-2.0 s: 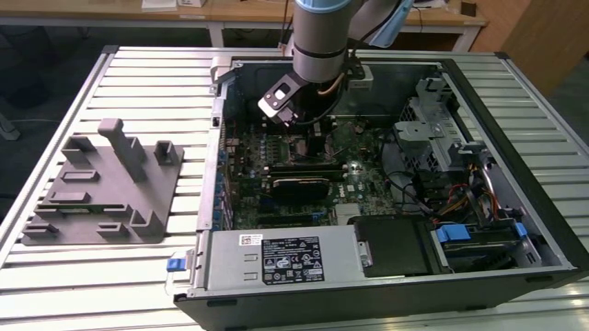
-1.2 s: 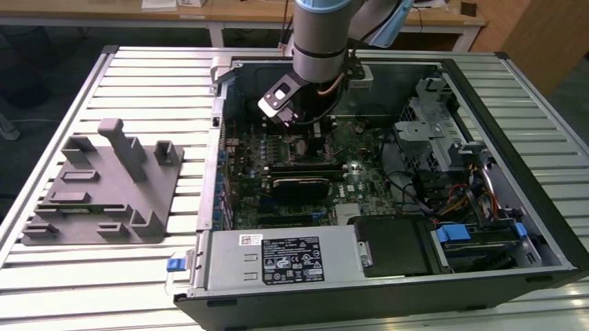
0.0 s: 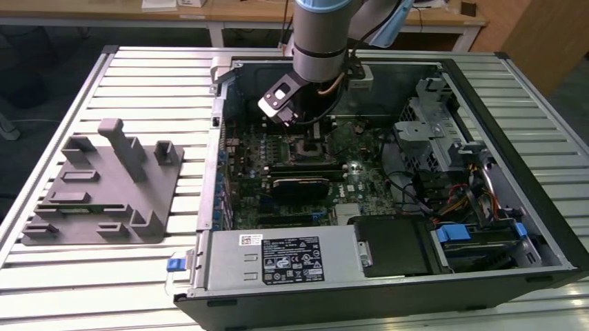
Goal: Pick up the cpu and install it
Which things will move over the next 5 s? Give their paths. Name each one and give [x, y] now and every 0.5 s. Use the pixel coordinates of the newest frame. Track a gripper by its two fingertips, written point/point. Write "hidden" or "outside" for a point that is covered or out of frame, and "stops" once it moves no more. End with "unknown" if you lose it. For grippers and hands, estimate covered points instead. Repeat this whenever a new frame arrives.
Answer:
gripper: [309, 148]/[309, 148] [309, 148]/[309, 148] [309, 148]/[309, 148] [309, 148]/[309, 148] [309, 148]/[309, 148] [309, 147]/[309, 147] [309, 145]/[309, 145] [310, 142]/[310, 141] [310, 138]/[310, 137] [311, 134]/[311, 133] [311, 131]/[311, 131]

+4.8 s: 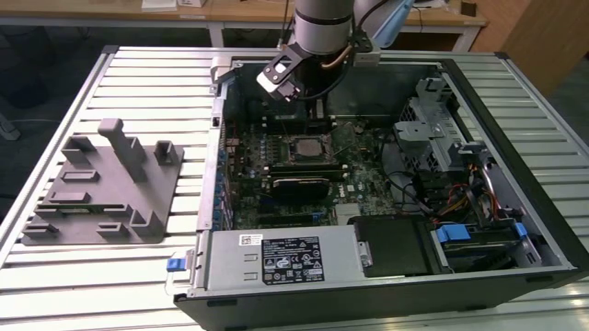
gripper: [311, 132]/[311, 132] [311, 131]/[311, 131] [311, 131]/[311, 131] [311, 130]/[311, 130] [312, 128]/[312, 128] [312, 126]/[312, 126] [312, 125]/[312, 124] [312, 123]/[312, 123] stops

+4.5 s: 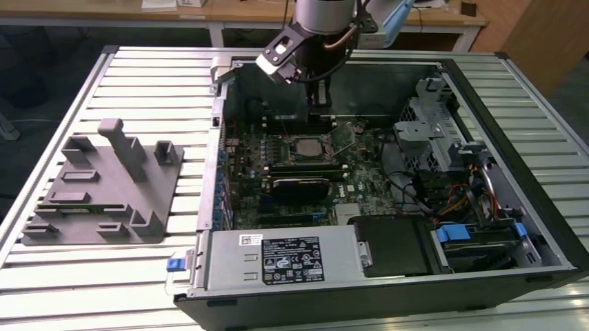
gripper: [313, 121]/[313, 120] [313, 119]/[313, 119] [313, 118]/[313, 118] [313, 117]/[313, 117] [313, 116]/[313, 116] [315, 116]/[315, 116] [319, 116]/[319, 116] [324, 116]/[324, 116] [329, 116]/[329, 116] [333, 118]/[333, 118] [338, 119]/[338, 118]

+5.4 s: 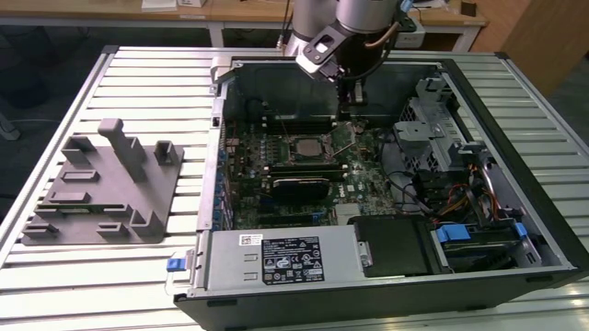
gripper: [342, 119]/[342, 119] [347, 120]/[347, 120] [350, 120]/[350, 120] [352, 121]/[352, 121] [357, 122]/[357, 122] [361, 125]/[361, 125] [362, 128]/[362, 128] [364, 130]/[364, 130] stops

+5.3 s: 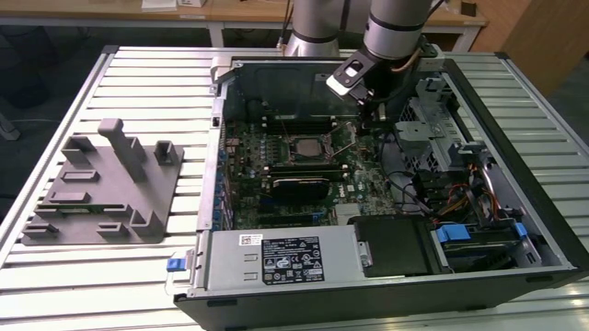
metal CPU socket load plate: [342, 139] [340, 138] [337, 137] [329, 136] [321, 138] [313, 145] stops
gripper: [362, 134]/[362, 134] [357, 134]/[357, 134] [350, 134]/[350, 134] [340, 134]/[340, 134] [330, 134]/[330, 134] [328, 134]/[328, 134] [327, 135]/[327, 134] [327, 135]/[327, 134] [325, 135]/[325, 135] [323, 136]/[322, 136] [320, 137]/[320, 136]

